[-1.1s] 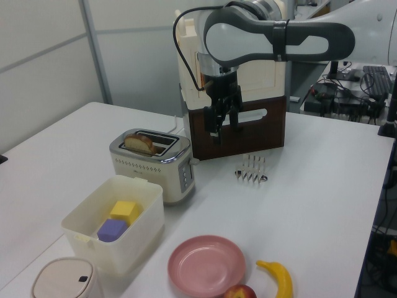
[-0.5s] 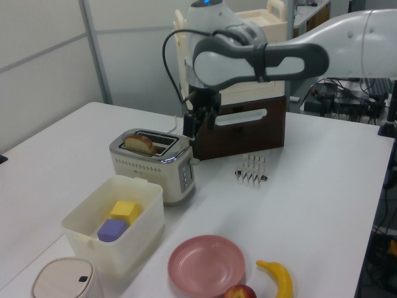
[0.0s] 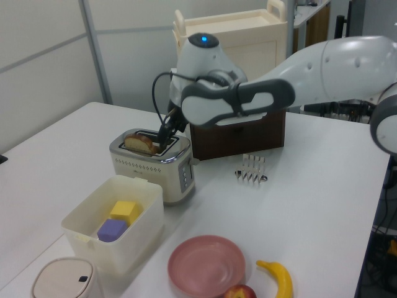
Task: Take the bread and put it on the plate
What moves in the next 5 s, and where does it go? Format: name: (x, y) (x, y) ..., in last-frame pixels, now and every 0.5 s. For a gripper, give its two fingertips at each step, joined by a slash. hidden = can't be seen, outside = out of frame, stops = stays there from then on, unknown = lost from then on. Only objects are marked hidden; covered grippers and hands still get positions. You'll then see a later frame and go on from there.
slice of bread: (143, 156) (143, 156) (142, 153) (142, 124) (163, 126) (206, 154) (216, 201) (209, 241) (198, 257) (203, 263) (203, 263)
gripper: (180, 131)/(163, 146) (155, 131)/(139, 146) (141, 140)/(139, 142) (139, 107)/(137, 108) (159, 109)/(157, 111) (198, 134)/(196, 136) (203, 189)/(202, 192) (200, 225)/(199, 231) (200, 220)/(198, 235) (207, 195)/(202, 217) (226, 149)/(214, 169)

